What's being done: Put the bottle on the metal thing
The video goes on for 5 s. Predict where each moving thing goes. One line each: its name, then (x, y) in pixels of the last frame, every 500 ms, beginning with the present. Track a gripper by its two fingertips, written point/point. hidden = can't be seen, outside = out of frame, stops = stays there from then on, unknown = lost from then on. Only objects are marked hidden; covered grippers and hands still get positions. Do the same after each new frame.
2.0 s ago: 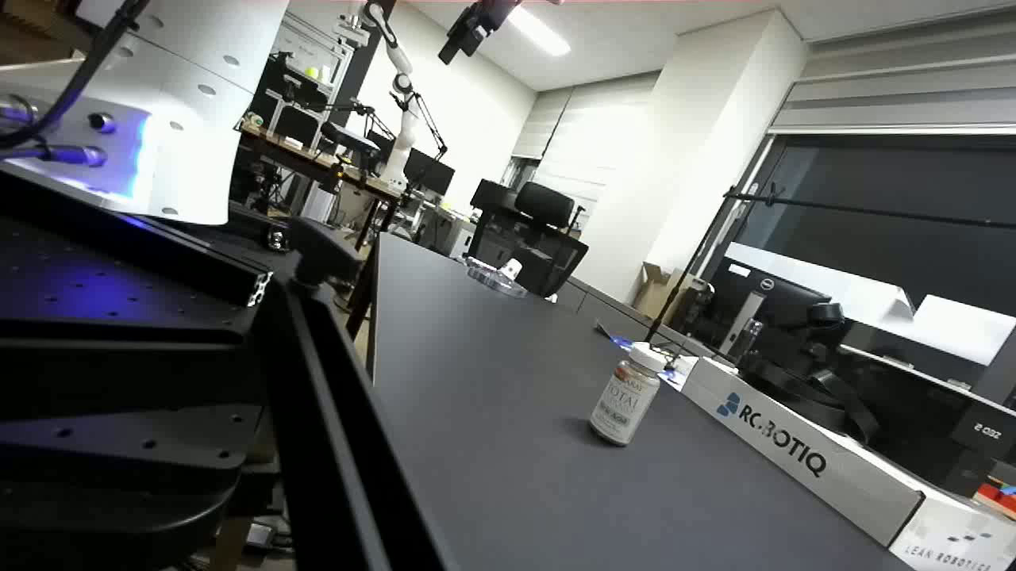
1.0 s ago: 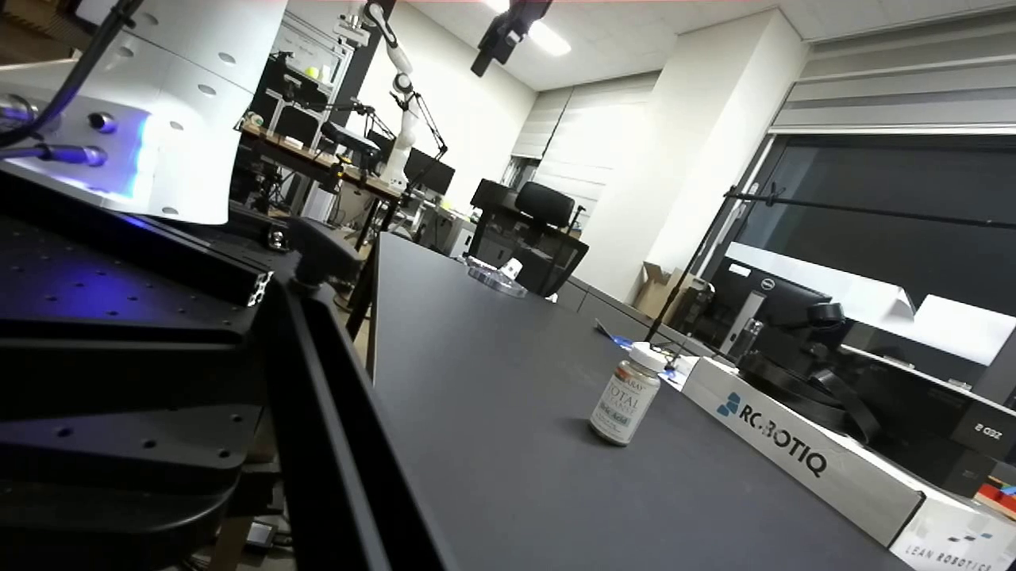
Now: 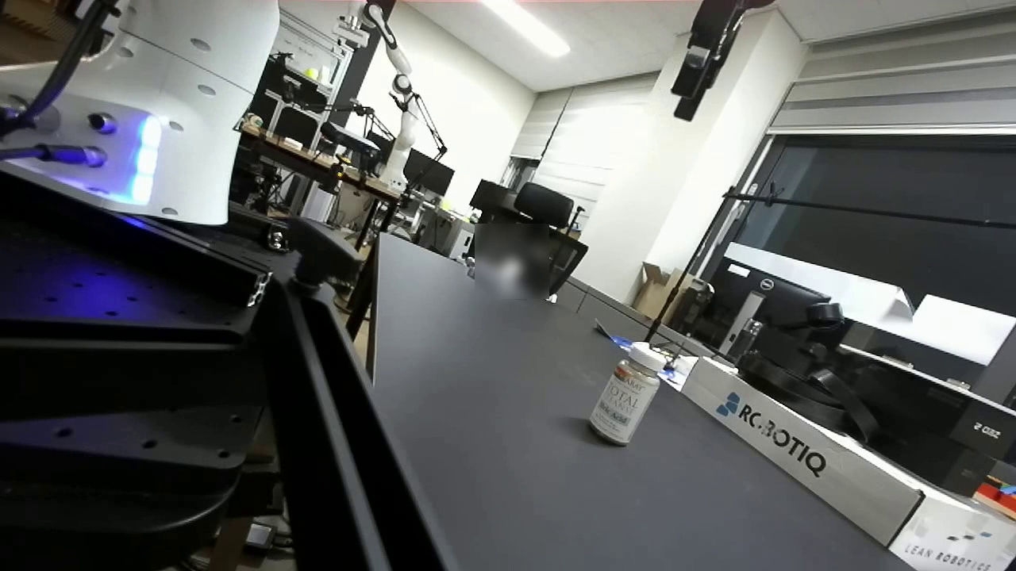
small pill bottle with white cap: (627, 395) (627, 395) (627, 395) (627, 395) (627, 395) (627, 395) (627, 395) (627, 395) (629, 393) (632, 347) (609, 320)
gripper: (684, 96)/(684, 118) (725, 104)/(732, 124) (735, 123)/(740, 138) (707, 226)/(711, 231) (700, 300)/(705, 311) (672, 326)/(686, 334) (656, 340)/(671, 343) (637, 354)/(651, 351) (640, 365)/(646, 360) (642, 323)/(646, 321) (621, 264)/(624, 263)

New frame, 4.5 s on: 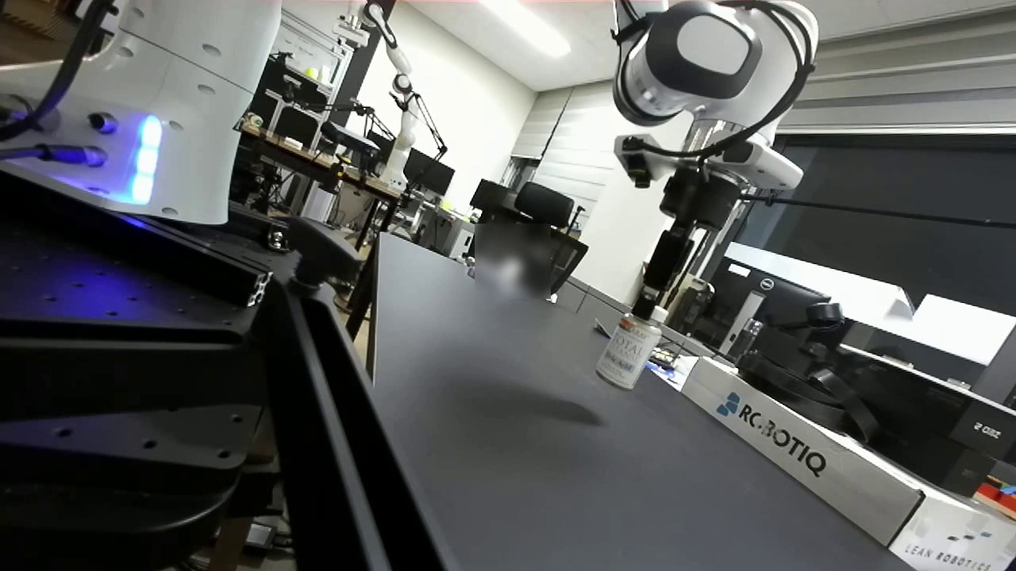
small pill bottle with white cap: (632, 344) (607, 319) (583, 293) (564, 273) (567, 273) (556, 251) (546, 230) (539, 229) (533, 231) (524, 243) (514, 255)
gripper: (642, 319)/(646, 316) (618, 261)/(621, 261) (571, 245)/(572, 244) (575, 247)/(577, 246) (577, 249)/(578, 248) (580, 239)/(578, 235) (555, 214)/(550, 210) (539, 219)/(534, 214) (540, 220)/(535, 215) (527, 227)/(521, 222) (521, 243)/(514, 239)

